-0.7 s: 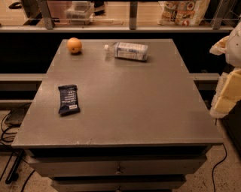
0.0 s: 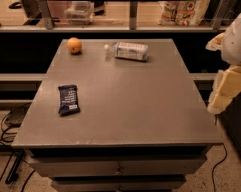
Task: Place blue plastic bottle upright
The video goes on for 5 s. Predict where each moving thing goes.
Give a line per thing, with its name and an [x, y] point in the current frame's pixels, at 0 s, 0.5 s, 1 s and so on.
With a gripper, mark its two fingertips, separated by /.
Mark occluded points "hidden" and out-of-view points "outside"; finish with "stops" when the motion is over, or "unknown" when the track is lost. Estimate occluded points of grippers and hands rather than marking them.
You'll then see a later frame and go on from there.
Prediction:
robot gripper: [212, 111]/[207, 47] [197, 96]/[190, 37] [182, 81]/[173, 27] [173, 77]/[164, 26] [164, 74]/[154, 25] [156, 70]/[146, 24] [150, 69]/[142, 25] [148, 66]/[141, 25] [142, 67]/[136, 29] [136, 70]/[130, 33] [134, 72]/[128, 37]

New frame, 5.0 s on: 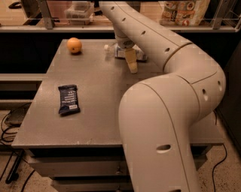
clear plastic bottle with blue label: [127, 51] [128, 52] [128, 54] [130, 51] [134, 45] [143, 38] [151, 37] [159, 38] [164, 41] [166, 45] [163, 48]
robot gripper: [134, 72]/[128, 37] [134, 67]/[130, 42] [134, 63]/[131, 47] [135, 61]/[133, 45] [138, 55]/[136, 39] [144, 49]/[143, 33] [149, 49]/[149, 32] [155, 51]/[156, 35] [158, 54]/[160, 38] [158, 56]/[160, 42] [155, 59]/[157, 46]

